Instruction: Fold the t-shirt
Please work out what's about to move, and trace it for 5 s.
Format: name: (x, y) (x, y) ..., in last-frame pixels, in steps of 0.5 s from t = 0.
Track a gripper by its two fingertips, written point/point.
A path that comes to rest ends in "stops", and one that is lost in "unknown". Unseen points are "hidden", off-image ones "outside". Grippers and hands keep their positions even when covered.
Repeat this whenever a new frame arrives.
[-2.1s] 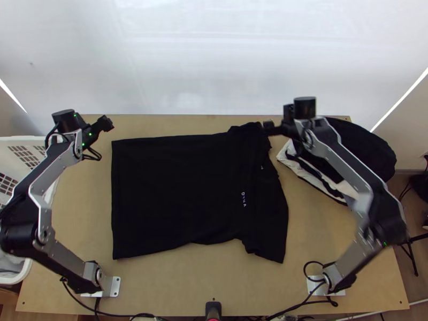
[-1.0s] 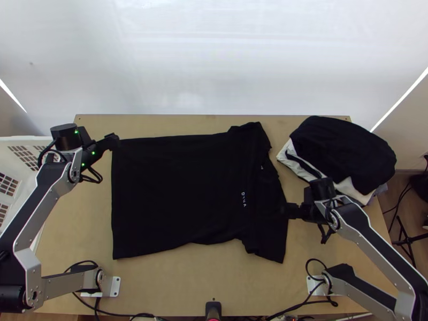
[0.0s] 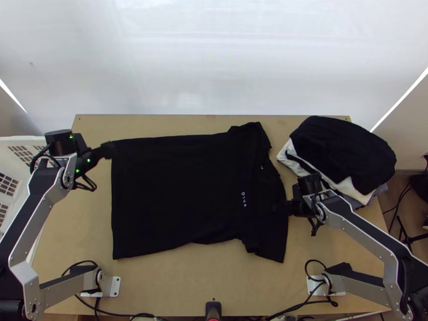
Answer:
black t-shirt with white logo: (199, 191) (200, 191) (200, 191) (200, 191) (200, 191) (200, 191) (201, 190) (204, 173) (201, 149) (187, 110) (202, 116)
robot's left gripper: (95, 155)/(116, 149) (110, 206)/(132, 208) (109, 242)/(132, 247) (104, 250)/(126, 256) (113, 254)/(129, 259) (107, 253)/(124, 259) (121, 254)/(122, 254) (129, 213)/(129, 213) (109, 142)/(109, 142) (72, 78)/(72, 78) outside
robot's right gripper: (281, 208)/(284, 208) (282, 204)/(282, 204) (282, 204)/(283, 204) (282, 204)/(283, 204) (283, 204)/(284, 204) (284, 204)/(284, 204) (285, 203)/(286, 203) (308, 171)/(309, 172) (322, 114)/(322, 115) (308, 62)/(309, 63) (379, 31)/(380, 31)

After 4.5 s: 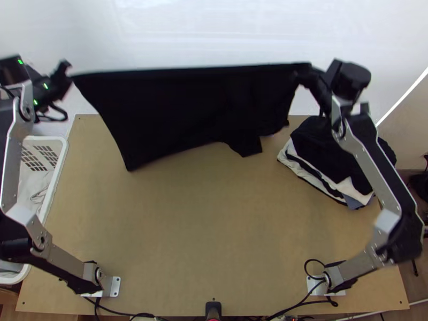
black t-shirt with white logo: (187, 110) (202, 116) (208, 159) (209, 225) (213, 227) (207, 213) (205, 199) (202, 185) (200, 179) (200, 182) (200, 184)
robot's left gripper: (72, 78)/(72, 78) outside outside (41, 178)/(41, 178) (79, 193)/(79, 193) (89, 163)/(89, 163) (104, 149)/(104, 149) (110, 136)/(110, 136) (116, 130)/(116, 130) (119, 138)/(119, 138) (114, 147)/(114, 147)
robot's right gripper: (308, 62)/(309, 63) (379, 31)/(380, 31) outside (379, 184)/(379, 184) (330, 168)/(331, 168) (302, 141)/(303, 141) (284, 129)/(284, 129) (279, 120)/(279, 120) (272, 118)/(273, 118) (271, 128)/(271, 128) (272, 142)/(273, 142)

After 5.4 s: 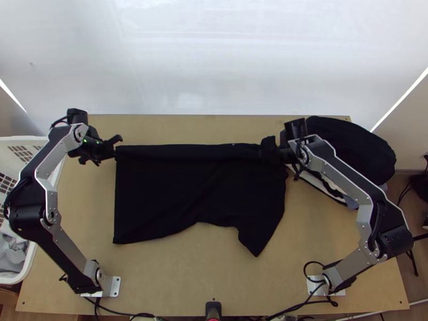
robot's left gripper: (117, 157)/(117, 157) (123, 171)/(130, 167) (111, 175)/(129, 166) (107, 180)/(125, 170) (105, 186)/(124, 179) (107, 203)/(122, 202) (107, 240)/(122, 244) (111, 244)/(124, 248) (118, 237)/(118, 237) (114, 236)/(114, 236) (114, 222)/(114, 222)
robot's right gripper: (270, 157)/(271, 157) (267, 159)/(277, 159) (272, 173)/(295, 175) (282, 211)/(291, 213) (276, 210)/(284, 212) (277, 213)/(277, 213) (278, 214)/(278, 214) (279, 213)/(279, 213) (282, 215)/(282, 215) (289, 218)/(289, 218) (288, 208)/(288, 208)

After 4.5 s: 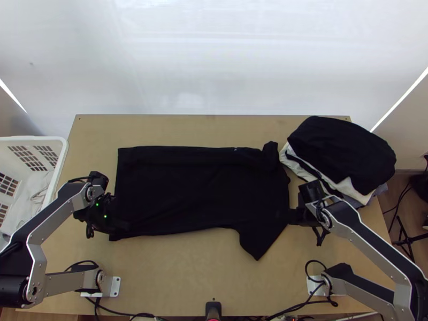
black t-shirt with white logo: (203, 191) (202, 186) (202, 180) (200, 174) (199, 171) (197, 167) stops
robot's left gripper: (114, 236)/(114, 236) (114, 222)/(114, 222) (111, 199)/(111, 199) (112, 179)/(112, 179) (115, 165)/(115, 165) (115, 159)/(115, 159) (114, 157)/(114, 157) (102, 153)/(122, 149) (97, 160)/(111, 149) (99, 168)/(109, 158) (105, 173)/(114, 164)
robot's right gripper: (289, 218)/(289, 218) (288, 208)/(288, 208) (282, 188)/(282, 188) (279, 169)/(279, 169) (275, 153)/(275, 153) (275, 143)/(275, 143) (272, 141)/(272, 141) (265, 121)/(289, 124) (225, 136)/(246, 140) (213, 139)/(230, 147) (211, 140)/(229, 148)

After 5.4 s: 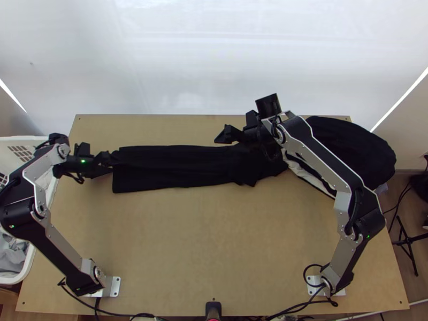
black t-shirt with white logo: (197, 166) (185, 167) (174, 168) (164, 166) (172, 164) (186, 164) (193, 163) (198, 161) (203, 159) (206, 160) (206, 160)
robot's left gripper: (115, 173)/(125, 164) (134, 170)/(134, 169) (91, 175)/(91, 174) (86, 161)/(86, 160) (146, 144)/(146, 144) (190, 152)/(190, 152) (215, 155)/(230, 154) (224, 118)/(240, 111) (212, 130)/(230, 122) (192, 134)/(211, 128) (170, 134)/(190, 130)
robot's right gripper: (212, 141)/(230, 149) (217, 137)/(235, 145) (229, 133)/(246, 142) (235, 136)/(252, 145) (243, 133)/(259, 143) (254, 128)/(270, 139) (261, 128)/(277, 140) (253, 136)/(269, 146) (252, 136)/(269, 145) (250, 143)/(267, 153) (239, 151)/(255, 160)

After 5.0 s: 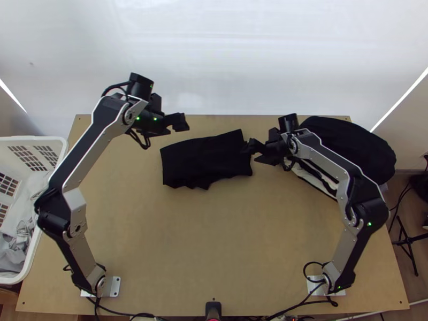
black t-shirt with white logo: (206, 160) (206, 160) (206, 160) (204, 160) (209, 154) (253, 112) (303, 100) (343, 92) (341, 97) (336, 106) (331, 116)
robot's left gripper: (170, 134)/(190, 130) (159, 130)/(180, 125) (156, 130)/(176, 124) (151, 130)/(171, 124) (146, 130)/(166, 124) (151, 132)/(171, 126) (156, 134)/(176, 129) (157, 134)/(177, 128) (156, 133)/(176, 127) stops
robot's right gripper: (239, 151)/(255, 160) (236, 148)/(251, 156) (238, 150)/(254, 157) (212, 155)/(229, 160) (215, 152)/(217, 153) (253, 105)/(255, 106) (326, 76)/(328, 79) (346, 80)/(348, 83) (344, 85)/(346, 88) (337, 91)/(339, 94) (337, 102)/(339, 105)

